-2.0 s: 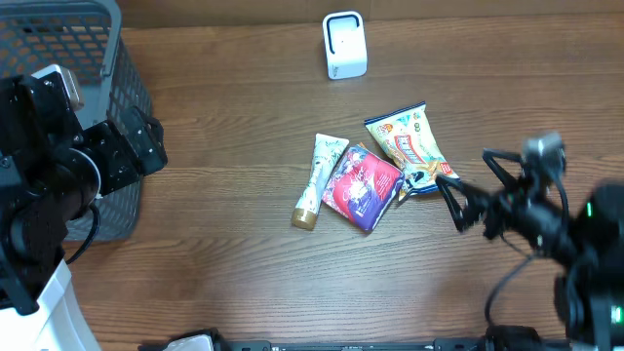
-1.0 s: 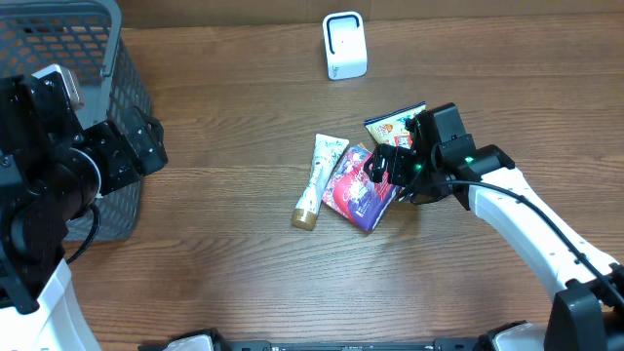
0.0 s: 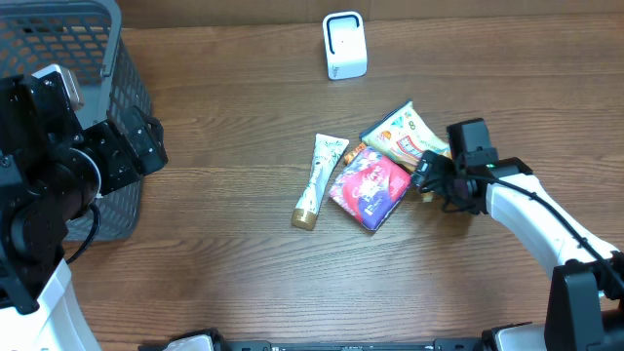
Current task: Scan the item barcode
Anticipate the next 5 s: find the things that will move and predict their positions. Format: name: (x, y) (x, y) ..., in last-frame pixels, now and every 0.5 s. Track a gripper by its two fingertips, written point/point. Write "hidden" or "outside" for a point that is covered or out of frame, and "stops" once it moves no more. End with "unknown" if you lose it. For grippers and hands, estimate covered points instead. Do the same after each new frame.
purple and pink pad pack: (370, 187) (365, 189) (363, 188) (364, 189) (366, 190) (391, 184) (435, 164) (435, 186) (404, 195) (416, 193) (420, 192)
pale yellow printed packet: (409, 145) (414, 142) (425, 142) (429, 142) stops
robot's right gripper: (421, 175)/(461, 195) (431, 146)/(475, 164) (357, 161)/(393, 164) (372, 162)/(413, 174) (380, 172)/(407, 181) (420, 168)/(420, 168) (469, 136)/(469, 136) (455, 166)/(455, 166) (386, 184)/(402, 187) (362, 168)/(415, 169) (340, 186)/(389, 169)

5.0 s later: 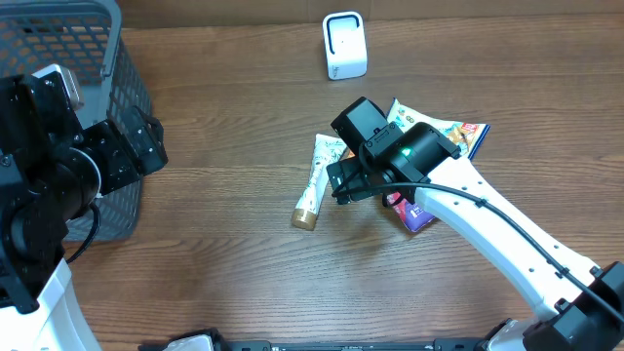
purple and pink pad pack: (420, 192) (421, 190) (421, 190) (391, 175) (366, 175) (395, 194) (407, 200) stops
pale yellow printed packet: (432, 139) (432, 139) (433, 131) (433, 131) (433, 131) (431, 131) (431, 131) (432, 132) (472, 143) (495, 152) (497, 154)
robot's right gripper: (340, 186)/(389, 169) (364, 189)/(408, 175) (392, 187)/(403, 182) (365, 158)/(367, 157) (345, 157)/(346, 157) (400, 163)/(409, 174) (447, 140)/(468, 153) (418, 136)/(436, 142) (473, 148)/(487, 154) (423, 117)/(449, 125) (383, 145)/(389, 146)

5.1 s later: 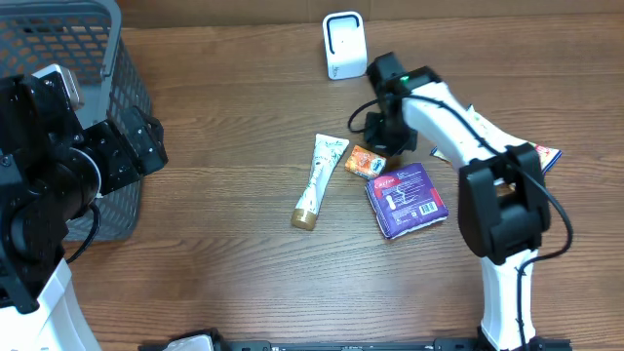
white tube with gold cap: (318, 181) (311, 177) (310, 178) (310, 180) (308, 166) (323, 116) (361, 22) (352, 34) (378, 34) (605, 76) hidden
small orange tissue pack: (365, 162) (351, 177) (348, 180) (348, 180) (350, 179) (353, 178) stops
robot's right gripper: (376, 151)/(381, 152) (324, 170)/(327, 170) (311, 146)/(333, 145) (302, 175)/(321, 161) (317, 180)/(319, 179) (323, 100)/(324, 100) (359, 1)/(361, 1) (350, 36)/(351, 37) (398, 28)/(399, 29) outside outside

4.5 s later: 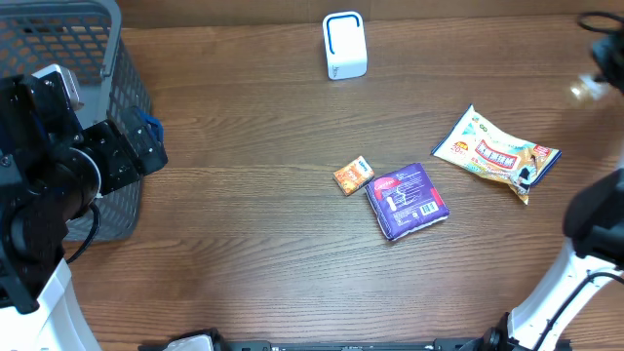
purple and pink pad pack: (407, 200) (407, 200) (407, 200) (407, 200) (407, 200) (407, 200) (407, 200) (407, 200) (413, 197) (432, 188) (451, 179)
robot's right gripper: outside outside outside outside (531, 81)/(569, 112) (414, 164)/(453, 170) (401, 179)/(433, 181) (408, 182)/(432, 182) (423, 189)/(424, 189) (465, 166)/(465, 166) (445, 155)/(466, 159)

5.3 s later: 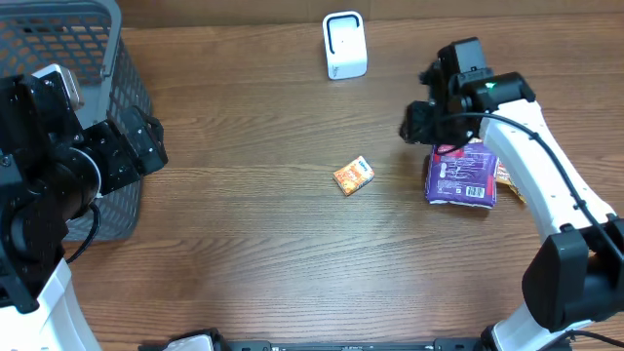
small orange tissue pack: (354, 175) (353, 176) (353, 176) (352, 176) (352, 176) (351, 177) (351, 177) (349, 177) (347, 177) (355, 143) (370, 126)
robot's right gripper: (399, 132)/(420, 133) (376, 146)/(383, 147) (369, 172)/(372, 172) (365, 195)/(368, 195) (352, 143)/(376, 134) (354, 183)/(370, 178) (349, 159)/(371, 151) (353, 179)/(370, 173) (354, 174)/(356, 174) (363, 144)/(363, 144) (381, 126)/(381, 126)

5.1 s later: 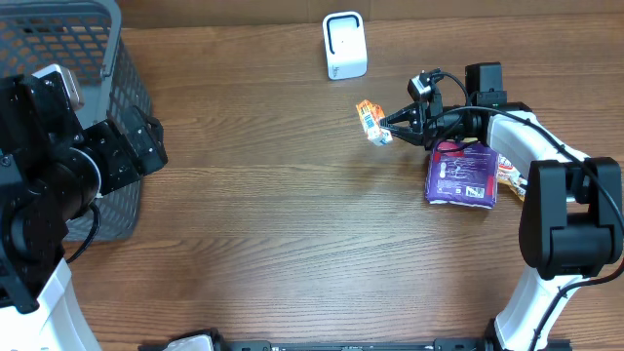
small orange tissue pack: (373, 123) (372, 122) (368, 92) hidden (358, 14) (356, 19) hidden (621, 105) (622, 152) hidden hidden
robot's right gripper: (381, 126)/(381, 126) (380, 125)/(380, 125) (376, 87)/(376, 87) (386, 14)/(386, 14) (361, 23)/(361, 23) (357, 25)/(357, 25) (464, 11)/(464, 11) outside outside (494, 98)/(512, 126) (474, 143)/(509, 160)

